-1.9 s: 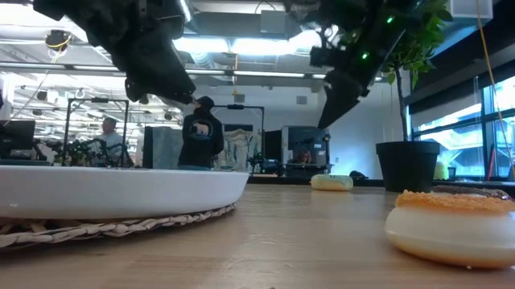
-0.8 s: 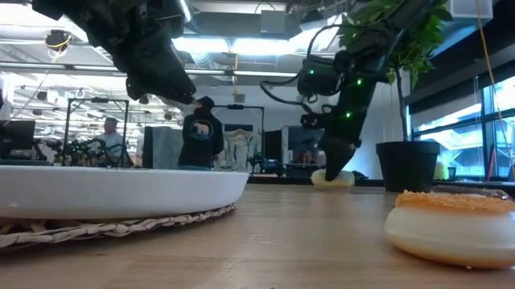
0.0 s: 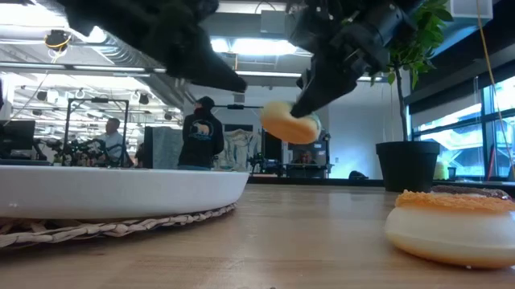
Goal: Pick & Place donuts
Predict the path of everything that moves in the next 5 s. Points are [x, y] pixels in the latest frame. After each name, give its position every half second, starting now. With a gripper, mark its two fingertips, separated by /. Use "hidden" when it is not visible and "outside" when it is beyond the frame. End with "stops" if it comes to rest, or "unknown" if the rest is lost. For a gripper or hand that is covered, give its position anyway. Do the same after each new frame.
pale green frosted donut: [291, 123] [295, 121] [295, 121] [295, 119] [218, 105] [122, 89] [35, 128] [8, 146] [1, 154] stops
robot's left gripper: [245, 89]/[245, 88] [275, 99]/[275, 101] [275, 103]/[274, 105] [274, 105]/[274, 105] [230, 92]/[230, 92] [107, 63]/[107, 63] outside outside outside outside [92, 63]/[93, 60]
robot's right gripper: [291, 119]/[290, 119] [294, 111]/[293, 112] [294, 109]/[292, 110] [294, 108]/[292, 110] [310, 60]/[306, 66] [310, 72]/[309, 75] [305, 79]/[305, 82] [302, 79]/[303, 82] [302, 79]/[304, 82] [305, 82]/[306, 84] [392, 125]/[391, 127]

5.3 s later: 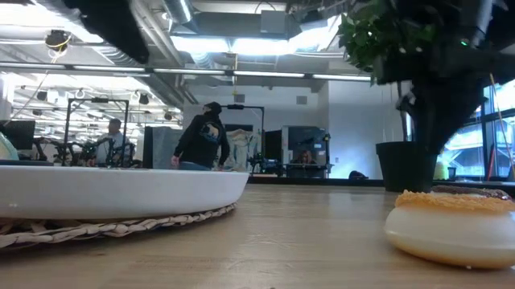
chocolate frosted donut: [460, 196] [460, 196] [459, 196] [415, 173] [300, 58] [285, 47] [287, 58] [284, 61] [282, 61] [280, 63] [245, 76]
robot's left gripper: [146, 62]/[146, 57] [165, 65]/[166, 60] [164, 71]/[164, 65] [185, 53]/[185, 46] [234, 27]/[238, 22] [268, 55]/[274, 53] [264, 59]/[278, 53] [263, 57]/[278, 50] [268, 58]/[275, 55] [273, 58]/[273, 58] [256, 60]/[256, 60]
robot's right gripper: [429, 157]/[420, 158] [459, 186]/[441, 189] [449, 193]/[441, 194] [409, 168]/[409, 168] [297, 42]/[297, 42] [290, 41]/[290, 41] [290, 52]/[290, 52] [288, 55]/[288, 55] [286, 54]/[287, 54] [287, 56]/[287, 56] [313, 49]/[319, 47]

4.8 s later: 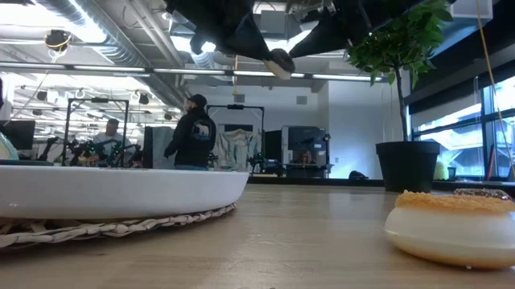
chocolate frosted donut: [279, 64] [195, 93] [180, 156] [179, 161] [179, 162] [181, 167] [187, 178] stops
donut with sprinkles: [483, 198] [483, 198] [483, 198] [483, 198] [483, 198] [483, 198] [483, 198] [483, 198] [483, 198] [483, 198] [430, 166]
robot's left gripper: [270, 57]/[270, 57] [190, 77]/[190, 77] [174, 141]/[174, 140] [174, 149]/[174, 149] [175, 152]/[175, 149] [151, 166]/[149, 160] [167, 146]/[164, 139] [194, 139]/[195, 136] [206, 133]/[208, 130] [210, 131]/[210, 128] [220, 126]/[223, 123]
robot's right gripper: [290, 55]/[292, 55] [331, 52]/[338, 50] [330, 55]/[337, 53] [331, 56]/[337, 54] [331, 56]/[338, 54] [332, 57]/[338, 55] [332, 57]/[338, 55] [383, 105]/[382, 106] [438, 143]/[443, 145] [479, 195]/[479, 198] [447, 184]/[447, 184]

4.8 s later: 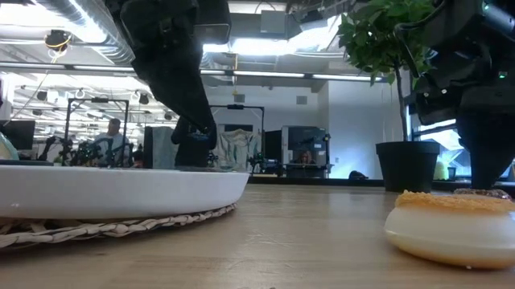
donut with sprinkles: [483, 198] [350, 118] [323, 96] [303, 95] [299, 88] [296, 87] [294, 87] [279, 89] [198, 101] [148, 130] [141, 153]
robot's left gripper: [209, 132]/[211, 128] [267, 90]/[276, 85] [282, 80]/[293, 74] [283, 85]/[300, 71] [279, 85]/[296, 75] [279, 87]/[290, 81] [284, 85]/[286, 84] [285, 86]/[285, 86] [177, 86]/[177, 85] [136, 128]/[136, 128] [132, 143]/[130, 139]
robot's right gripper: [478, 197]/[478, 197] [354, 118]/[354, 118] [328, 94]/[328, 94] [307, 92]/[307, 92] [302, 84]/[302, 84] [300, 80]/[300, 80] [299, 79]/[300, 80] [301, 73]/[305, 78] [315, 71]/[318, 76] stops

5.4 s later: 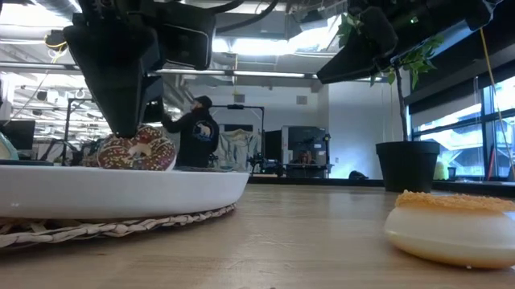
donut with sprinkles: [137, 153] [134, 157] [125, 165] [133, 164] [116, 168] [109, 181] stops
robot's left gripper: [128, 143]/[126, 139] [129, 144]/[125, 137] [107, 158]/[101, 146] [128, 156]/[124, 144] [99, 150]/[97, 135] [77, 160]/[76, 150] [51, 184]/[44, 176] [50, 192]/[41, 185] [147, 123]/[135, 109] [216, 120]/[209, 113] [282, 78]/[280, 70]
robot's right gripper: [317, 77]/[321, 81] [317, 78]/[321, 81] [317, 78]/[321, 82] [317, 78]/[321, 81] [318, 79]/[321, 82] [318, 79]/[321, 82] [318, 79]/[321, 82] [318, 79]/[321, 82] [351, 94]/[339, 102] [374, 104]/[358, 110] [356, 85]/[345, 95]

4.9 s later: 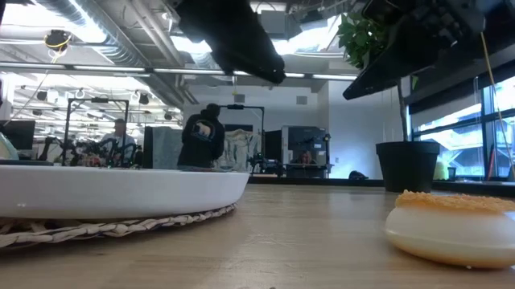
orange frosted donut: [455, 230] [455, 230] [455, 230] [455, 230] [455, 230] [455, 230] [444, 222] [206, 110] [190, 150] [185, 169] [186, 173]
robot's left gripper: [281, 79]/[279, 71] [287, 77]/[287, 58] [353, 86]/[361, 66] [380, 104]/[391, 84] [434, 119]/[457, 100] [426, 197]/[448, 199] [432, 203]/[437, 203] [223, 102]/[223, 101] [204, 146]/[204, 146] [203, 159]/[203, 159] [203, 159]/[200, 160]
robot's right gripper: [357, 87]/[345, 96] [349, 87]/[343, 97] [353, 103]/[349, 109] [367, 121]/[364, 125] [361, 119]/[360, 122] stops

